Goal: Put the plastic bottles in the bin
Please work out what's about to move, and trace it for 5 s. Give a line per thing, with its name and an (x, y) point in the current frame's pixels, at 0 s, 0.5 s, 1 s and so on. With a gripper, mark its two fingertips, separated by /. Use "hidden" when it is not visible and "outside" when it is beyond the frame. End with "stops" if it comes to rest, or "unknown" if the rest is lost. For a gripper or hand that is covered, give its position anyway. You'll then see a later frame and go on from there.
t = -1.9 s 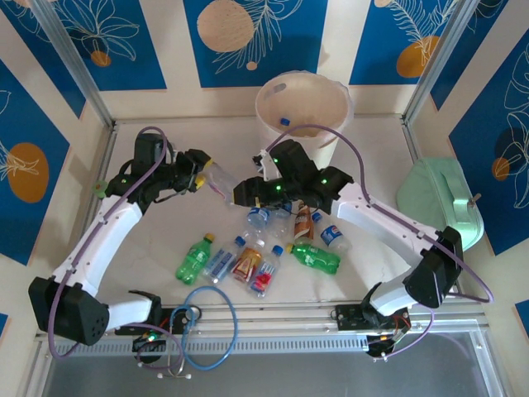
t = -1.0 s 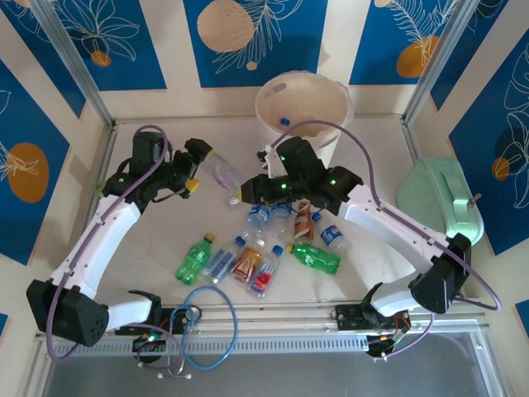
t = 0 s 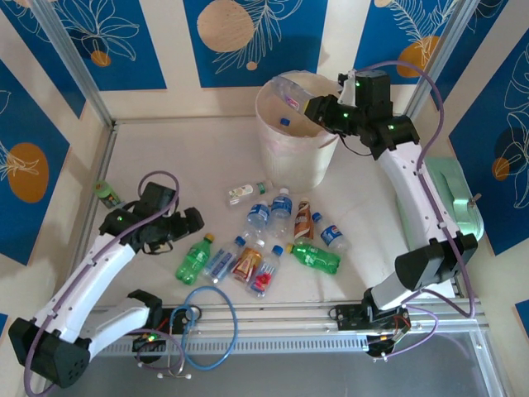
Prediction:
green bottle with yellow cap: (194, 260) (194, 260) (195, 259) (195, 259) (196, 258) (214, 219) (231, 189) (245, 194) (252, 197) (264, 175) (295, 133)
robot's left gripper: (168, 237)/(197, 223) (165, 258)/(195, 245) (168, 266)/(199, 256) (176, 265)/(204, 259) (187, 263)/(205, 260) (199, 219)/(216, 218) (233, 192)/(246, 195) (251, 196)/(261, 202) (253, 199)/(262, 205) (242, 191)/(261, 202) (199, 184)/(229, 185)
robot's right gripper: (306, 110)/(313, 114) (305, 108)/(319, 116) (306, 126)/(319, 132) (300, 160)/(313, 165) (300, 162)/(315, 167) (300, 163)/(314, 169) (276, 166)/(289, 171) (254, 168)/(268, 172) (255, 164)/(264, 165) (261, 158)/(268, 159) (313, 99)/(320, 102)

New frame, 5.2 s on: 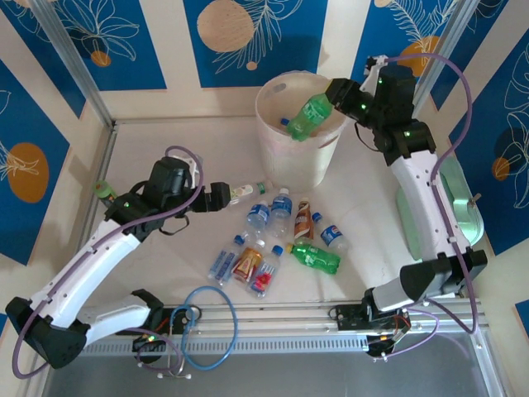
green bottle with yellow cap: (312, 115) (315, 110) (314, 127) (316, 132) (311, 133) (307, 134) (306, 134) (306, 134) (306, 134) (306, 134) hidden
clear bottle with green neck band: (249, 192) (249, 192) (249, 192) (249, 192) (249, 192) (249, 192) (249, 191) (248, 190) (243, 184) (236, 177) (239, 179)
robot's left gripper: (195, 192)/(225, 191) (193, 202)/(223, 199) (192, 205)/(222, 202) (202, 205)/(230, 202) (221, 193)/(248, 195) (230, 191)/(255, 197) (230, 196)/(252, 201) (229, 200)/(248, 205) (225, 204)/(241, 208) (214, 191)/(231, 196) (219, 192)/(234, 199)
robot's right gripper: (331, 87)/(337, 91) (335, 74)/(342, 79) (332, 80)/(345, 87) (315, 108)/(329, 112) (295, 164)/(310, 167) (312, 166)/(329, 169) (315, 166)/(332, 170) (317, 166)/(334, 170) (317, 167)/(334, 171) (297, 158)/(314, 165) (259, 149)/(275, 157)

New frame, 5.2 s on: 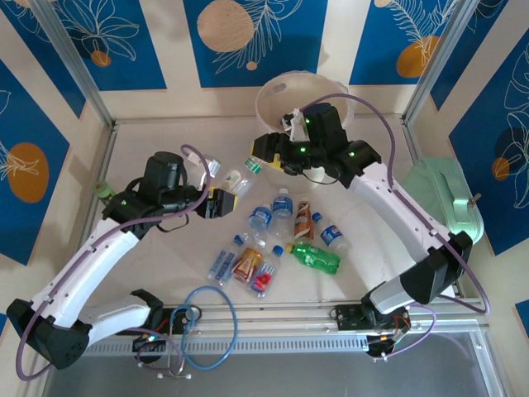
clear bottle with green neck band: (240, 179) (241, 179) (241, 178) (277, 117) (293, 99) (292, 104) (288, 116) (283, 131) stops
robot's left gripper: (221, 192)/(236, 199) (221, 192)/(236, 199) (216, 189)/(239, 198) (193, 192)/(221, 200) (195, 204)/(222, 210) (195, 209)/(222, 214) (195, 212)/(222, 216) (197, 220)/(221, 223) (206, 249)/(230, 253) (210, 263)/(232, 268) (201, 266)/(223, 271)
robot's right gripper: (252, 152)/(268, 160) (251, 154)/(261, 159) (255, 150)/(263, 155) (302, 90)/(310, 96) (320, 76)/(328, 83) (316, 70)/(324, 77) (308, 68)/(323, 80) (291, 86)/(308, 94) (286, 151)/(304, 154) (293, 160)/(311, 164) (295, 159)/(313, 163)

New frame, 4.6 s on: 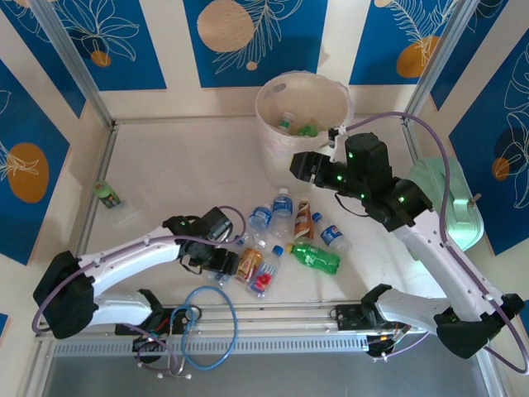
clear square bottle with blue cap: (225, 261) (220, 259) (219, 255) (224, 224) (237, 205) (245, 203) (252, 194) (258, 185) (278, 151) (297, 117) (304, 109)
robot's left gripper: (209, 264)/(232, 269) (201, 266)/(222, 271) (207, 264)/(224, 269) (211, 238)/(227, 242) (230, 216)/(245, 224) (236, 215)/(249, 223) (236, 216)/(250, 225) (219, 209)/(246, 222) (211, 211)/(240, 221) (212, 219)/(241, 227) (212, 221)/(241, 229)
robot's right gripper: (293, 160)/(311, 164) (295, 159)/(313, 163) (296, 160)/(313, 165) (293, 159)/(310, 164) (255, 167)/(270, 171) (246, 175)/(263, 176) (248, 172)/(256, 173) (265, 151)/(272, 153) (319, 85)/(326, 89) (332, 69)/(338, 76) (327, 60)/(335, 72)

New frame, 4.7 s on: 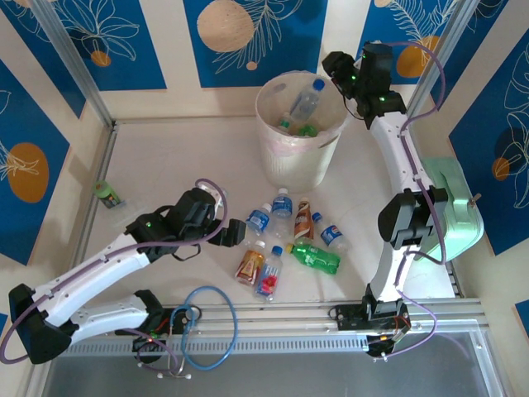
clear square bottle with blue cap: (305, 103) (303, 113) (301, 123) (299, 129) stops
blue-label bottle with white cap: (254, 226) (254, 226) (254, 226) (254, 226) (254, 225) (255, 224) (255, 222) (251, 214) (247, 204) stops
robot's left gripper: (212, 220)/(241, 228) (212, 222)/(241, 229) (209, 223)/(236, 229) (212, 223)/(238, 230) (227, 233)/(252, 242) (236, 229)/(257, 237) (238, 230)/(253, 236) (234, 225)/(248, 231) (231, 211)/(245, 219) stops
robot's right gripper: (328, 61)/(336, 72) (326, 62)/(335, 73) (295, 110)/(308, 114) (295, 160)/(309, 161) (300, 171)/(317, 174) (306, 171)/(324, 174) (307, 170)/(327, 174) (307, 168)/(326, 174) (282, 164)/(298, 172) (259, 172)/(272, 177) (257, 173)/(265, 176)

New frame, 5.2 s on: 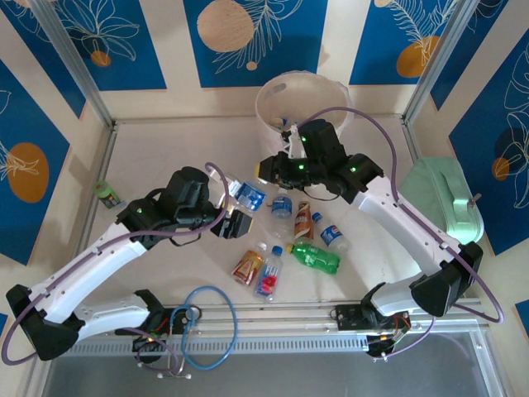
blue-label bottle with white cap: (246, 203) (263, 165) (291, 105) (290, 117) (289, 129) stops
bottle with gold and red label: (249, 265) (249, 265) (249, 265) (249, 265) (249, 265) (249, 266) (249, 266) (249, 266) (247, 258) (247, 251) (247, 246)
robot's left gripper: (231, 207)/(250, 219) (217, 198)/(244, 212) (212, 213)/(239, 225) (212, 216)/(239, 227) (211, 220)/(238, 230) (219, 239)/(242, 247) (230, 255)/(254, 267) (230, 259)/(253, 272) (223, 258)/(246, 269) (227, 239)/(251, 256) (236, 228)/(256, 250)
robot's right gripper: (258, 174)/(263, 176) (281, 137)/(286, 140) (317, 82)/(322, 86) (313, 63)/(320, 70) (307, 70)/(319, 80) (312, 131)/(325, 137) (316, 172)/(329, 179) (317, 172)/(330, 179) stops

